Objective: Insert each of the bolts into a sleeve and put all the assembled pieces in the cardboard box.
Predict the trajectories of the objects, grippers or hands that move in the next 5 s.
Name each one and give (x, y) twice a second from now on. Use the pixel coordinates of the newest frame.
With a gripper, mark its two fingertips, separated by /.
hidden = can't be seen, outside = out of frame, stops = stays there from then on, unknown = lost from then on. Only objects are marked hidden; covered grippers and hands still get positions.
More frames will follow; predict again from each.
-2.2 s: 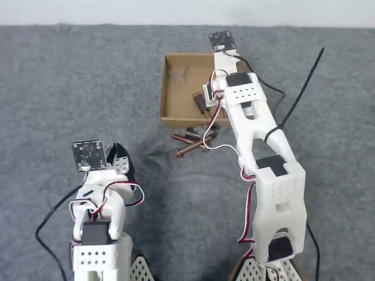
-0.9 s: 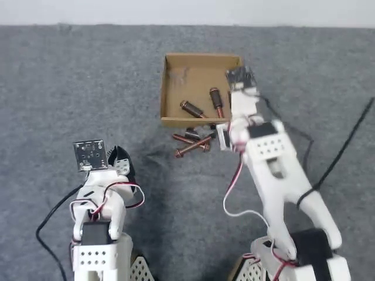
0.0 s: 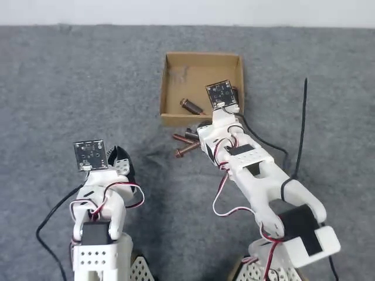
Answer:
black sleeve: hidden (212, 127) (212, 127) (213, 126) (215, 126) (216, 126) hidden hidden hidden hidden (240, 175)
right gripper: (202, 124)/(219, 120) (206, 126)/(223, 122) (204, 127)/(221, 123) (204, 127)/(220, 123) (207, 128)/(221, 124) (214, 136)/(226, 133) (224, 157)/(235, 154) (228, 173)/(239, 171) (233, 176)/(244, 175) (237, 172)/(248, 172) (242, 167)/(253, 170)

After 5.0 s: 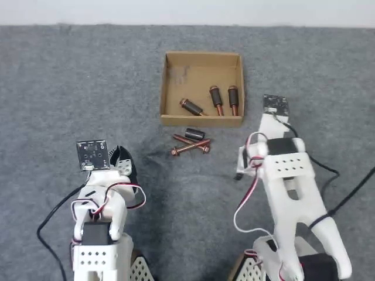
black sleeve: (240, 175) (238, 175) hidden (240, 193) hidden hidden hidden hidden hidden hidden hidden
right gripper: (242, 167)/(253, 170) (237, 167)/(249, 171) (234, 169)/(249, 173) (234, 173)/(250, 176) (234, 183)/(249, 180) (233, 192)/(247, 185) (234, 197)/(247, 187) (234, 198)/(247, 187) (235, 198)/(247, 187) (236, 197)/(246, 188) (237, 194)/(246, 187)

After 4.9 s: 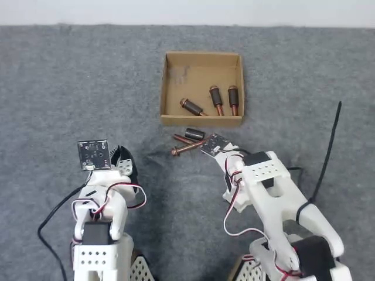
copper bolt: (191, 147) (191, 147) (191, 147) (191, 147) (191, 147) (191, 147) (191, 147) (191, 146) (163, 150) (157, 150) (158, 150)
left gripper: (118, 147)/(122, 146) (120, 147)/(124, 146) (122, 146)/(126, 146) (131, 144)/(136, 143) (151, 139)/(158, 139) (169, 146)/(179, 141) (174, 151)/(184, 145) (172, 151)/(182, 146) (152, 146)/(161, 141) (150, 146)/(161, 139) (149, 144)/(161, 137)
right gripper: (236, 196)/(245, 188) (240, 187)/(250, 182) (244, 178)/(254, 176) (246, 173)/(257, 172) stops

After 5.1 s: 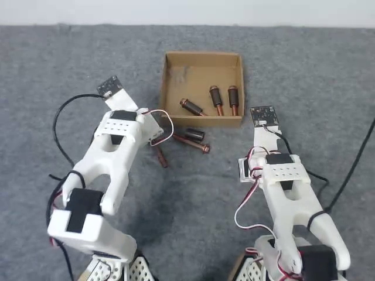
black sleeve: hidden hidden hidden hidden hidden hidden (250, 118) (251, 93) (236, 94) (217, 120) (214, 130)
copper bolt: (158, 150) (158, 150) (158, 150) (158, 150) (154, 152) (149, 155) (149, 155) (149, 155) (149, 155) (150, 154) (154, 150)
left gripper: (148, 144)/(161, 136) (148, 144)/(160, 137) (149, 144)/(159, 138) (149, 144)/(158, 139) (148, 144)/(155, 142) (146, 145)/(153, 145) (145, 145)/(152, 145) (145, 145)/(152, 145) (145, 145)/(152, 145) (146, 144)/(153, 144) (151, 140)/(158, 140)
right gripper: (246, 173)/(257, 172) (246, 173)/(257, 172) (246, 173)/(257, 172) (246, 173)/(257, 173) (246, 173)/(257, 173) (245, 156)/(257, 155) (244, 121)/(256, 121) (244, 94)/(256, 97) (229, 97)/(241, 96) (210, 124)/(223, 120) (208, 135)/(220, 130)

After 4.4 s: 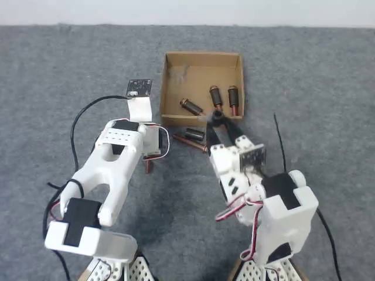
black sleeve: (217, 118) (215, 128) (211, 137) (201, 141) (194, 145) (192, 147) (192, 148) (192, 148) hidden hidden hidden
copper bolt: (149, 155) (153, 151) (157, 138) (154, 100) (165, 100) (185, 104) (192, 108) (187, 115) (192, 120) (193, 131) (195, 137)
left gripper: (145, 145)/(152, 145) (150, 141)/(157, 141) (154, 129)/(161, 129) (150, 95)/(158, 95) (160, 97)/(169, 98) (180, 103)/(188, 104) (187, 107)/(195, 108) (182, 115)/(190, 116) (187, 119)/(196, 121) (188, 131)/(197, 132) (189, 135)/(199, 138)
right gripper: (210, 122)/(224, 118) (208, 132)/(221, 128) (204, 142)/(217, 137) (195, 146)/(207, 140) (188, 150)/(201, 144) (186, 152)/(198, 145) (186, 153)/(197, 146) (186, 153)/(197, 146) (186, 152)/(199, 145) (189, 151)/(201, 144) (191, 150)/(203, 144)

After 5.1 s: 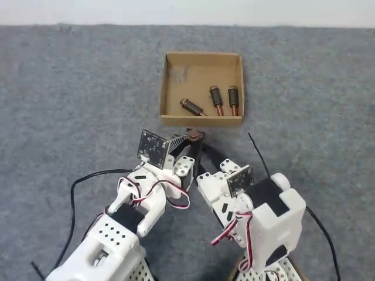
black sleeve: hidden hidden (201, 144) (201, 144) (205, 143) (216, 133) (225, 108) (217, 78) (226, 71) hidden (220, 98)
copper bolt: (195, 138) (198, 140) (199, 140) (201, 140) (205, 139) (216, 130) (225, 107) (217, 81) (226, 78) (225, 99) (221, 101)
assembled bolt and sleeve: (217, 101) (217, 101) (217, 101) (217, 101) (217, 101) (217, 101) (217, 101) hidden (217, 101) (215, 101) (206, 104)
left gripper: (190, 136)/(199, 139) (191, 138)/(200, 141) (192, 133)/(205, 139) (180, 127)/(196, 132) (145, 141)/(159, 144) (119, 153)/(129, 154) (115, 153)/(124, 152) stops
right gripper: (192, 150)/(204, 143) (193, 149)/(205, 143) (195, 148)/(208, 142) (196, 148)/(208, 142) (199, 147)/(211, 141) (209, 136)/(222, 132) (218, 111)/(231, 108) (210, 83)/(223, 81) (221, 77)/(233, 76) (220, 96)/(232, 95) (219, 95)/(234, 93)

